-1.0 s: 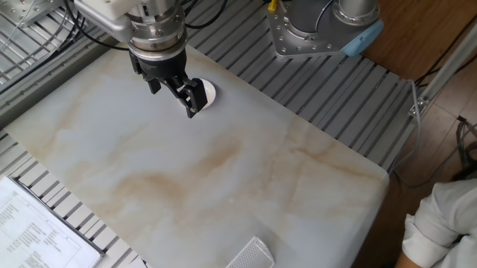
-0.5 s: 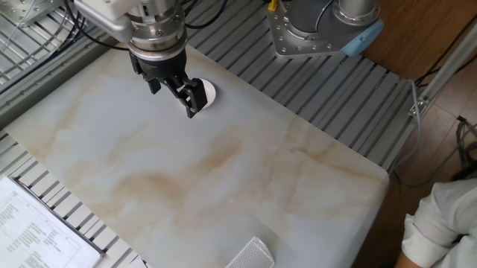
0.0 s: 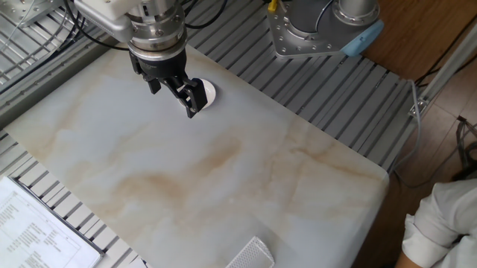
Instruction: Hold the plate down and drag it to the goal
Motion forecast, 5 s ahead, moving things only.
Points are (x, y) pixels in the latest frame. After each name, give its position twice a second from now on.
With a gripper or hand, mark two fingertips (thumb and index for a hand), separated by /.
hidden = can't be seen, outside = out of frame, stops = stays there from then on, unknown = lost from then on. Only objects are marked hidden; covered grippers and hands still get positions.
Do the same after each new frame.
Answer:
human hand: outside outside outside outside outside outside outside outside outside (250, 125)/(252, 121) (236, 125)/(236, 121)
gripper: (191, 111)/(158, 89) (185, 108)/(169, 98) (192, 108)/(177, 100) (189, 106)/(172, 99) (181, 93)/(163, 86) (178, 82)/(163, 75) (175, 78)/(163, 72) (174, 81)/(162, 76) (179, 91)/(161, 83) (182, 92)/(164, 84) (182, 89)/(166, 82)

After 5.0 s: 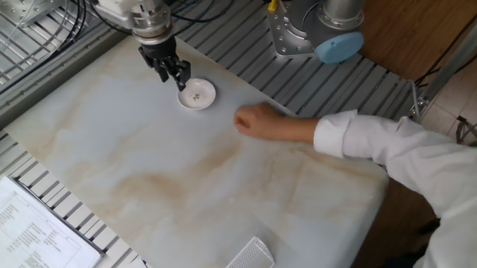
small white plate: (197, 94) (197, 94) (202, 101) (205, 108) (196, 107) (199, 112) stops
human hand: (236, 125)/(236, 121) (222, 112)/(218, 103) (219, 113)/(219, 107) (219, 116)/(221, 112) (210, 114)/(212, 110) (212, 121)/(213, 117) (216, 124)/(217, 118) (251, 165)/(250, 161) (251, 167)/(250, 162) (250, 166)/(248, 162) (244, 153)/(242, 148)
gripper: (182, 89)/(167, 82) (188, 96)/(180, 91) (185, 93)/(184, 93) (183, 95)/(183, 94) (180, 99)/(180, 99) (172, 94)/(172, 94) (170, 93)/(170, 92) (180, 97)/(161, 91) (182, 106)/(167, 100) (186, 110)/(173, 105) (180, 105)/(175, 103)

